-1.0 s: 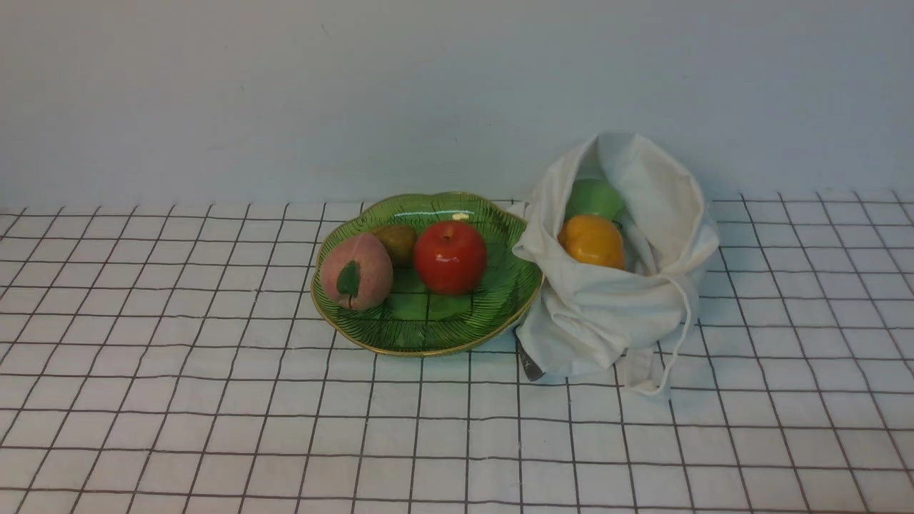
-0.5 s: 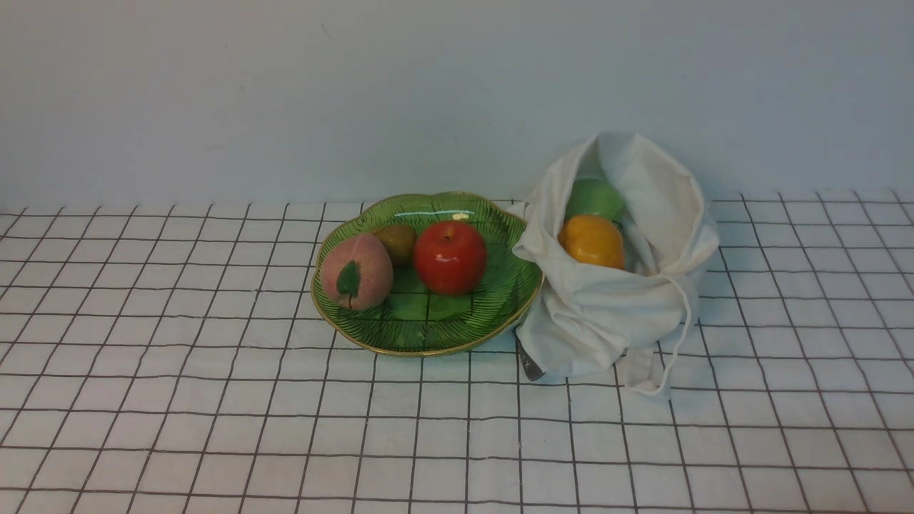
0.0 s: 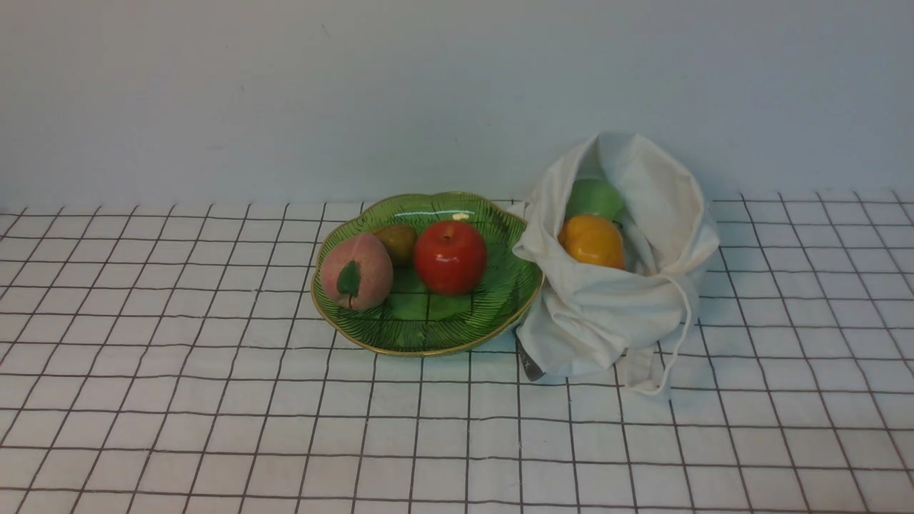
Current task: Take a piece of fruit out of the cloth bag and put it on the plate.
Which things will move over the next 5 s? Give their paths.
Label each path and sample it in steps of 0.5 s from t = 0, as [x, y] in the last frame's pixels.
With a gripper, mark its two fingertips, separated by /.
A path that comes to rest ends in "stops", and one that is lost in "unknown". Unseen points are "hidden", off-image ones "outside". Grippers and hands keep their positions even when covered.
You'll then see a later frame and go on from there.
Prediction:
yellow-orange pear: [591, 247] [591, 247] [591, 247] [591, 247] [591, 247] [591, 247] [595, 251] [628, 233] [595, 217] [475, 252] [453, 280]
robot's right gripper: outside outside outside outside [850, 268]/[856, 269] [603, 226]/[659, 220] [565, 252]/[622, 247] [599, 234]/[647, 227] [597, 156]/[644, 160] [428, 263]/[472, 259] [438, 227]/[489, 219]

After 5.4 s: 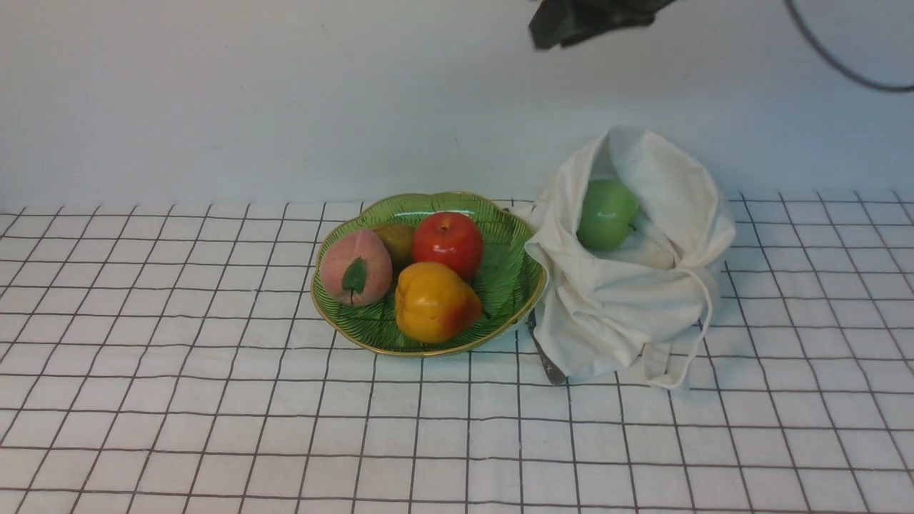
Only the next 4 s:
robot's right gripper: [538, 29]/[557, 28] outside outside outside outside outside outside stops

